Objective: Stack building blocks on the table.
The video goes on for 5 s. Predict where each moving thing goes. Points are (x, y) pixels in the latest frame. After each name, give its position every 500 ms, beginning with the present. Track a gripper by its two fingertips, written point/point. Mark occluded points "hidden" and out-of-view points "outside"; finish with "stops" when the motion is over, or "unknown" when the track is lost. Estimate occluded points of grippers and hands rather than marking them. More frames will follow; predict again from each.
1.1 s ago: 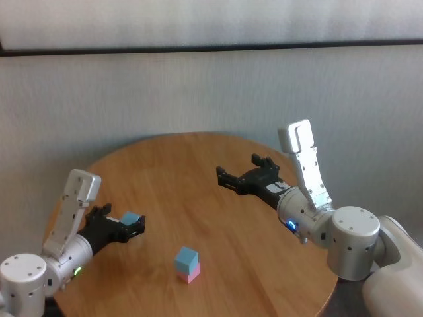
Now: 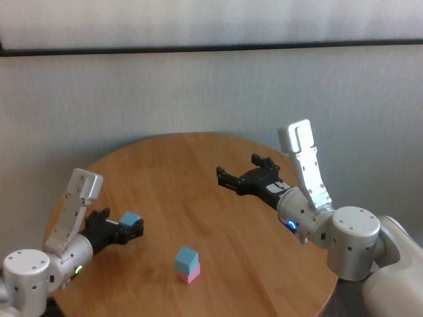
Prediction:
light blue cube: (130, 222) (130, 222) (129, 222) (126, 221) (123, 220) (127, 220) (149, 229) (171, 238) (180, 246) (185, 246) (184, 246)
robot's left gripper: (108, 208)/(140, 219) (109, 210)/(141, 222) (111, 211)/(139, 221) (116, 212)/(135, 219) (119, 212)/(132, 217) (118, 209)/(130, 214) (134, 204)/(146, 212) (168, 219)/(179, 229) (183, 232)/(193, 244) (188, 234)/(197, 246) (188, 232)/(198, 244)

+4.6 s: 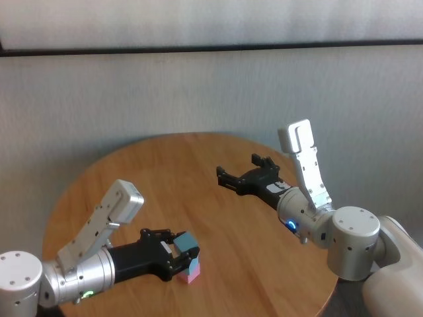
robot's left gripper: (188, 234)/(198, 246) (188, 233)/(197, 244) (185, 234)/(194, 245) (186, 234)/(195, 245) (189, 234)/(197, 246) (188, 236)/(197, 247) (187, 235)/(197, 248) (186, 232)/(201, 252) (186, 231)/(205, 260) (181, 225)/(203, 256) (180, 218)/(203, 247)

